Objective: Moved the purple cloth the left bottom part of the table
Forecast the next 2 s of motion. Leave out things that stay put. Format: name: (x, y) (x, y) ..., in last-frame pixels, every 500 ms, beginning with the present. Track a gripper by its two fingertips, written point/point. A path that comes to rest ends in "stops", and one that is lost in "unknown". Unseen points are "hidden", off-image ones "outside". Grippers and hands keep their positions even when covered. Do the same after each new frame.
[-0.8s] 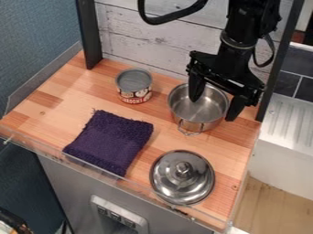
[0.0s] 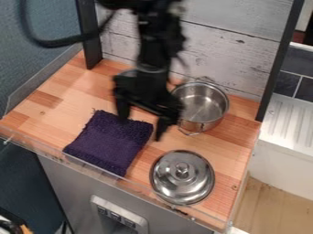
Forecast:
purple cloth: (110, 142) (109, 141) (105, 129) (66, 119) (43, 113)
black robot gripper: (123, 122)/(157, 141) (96, 140)/(128, 152) (93, 130)/(121, 145) (54, 121)/(82, 132) (30, 116)/(58, 124)

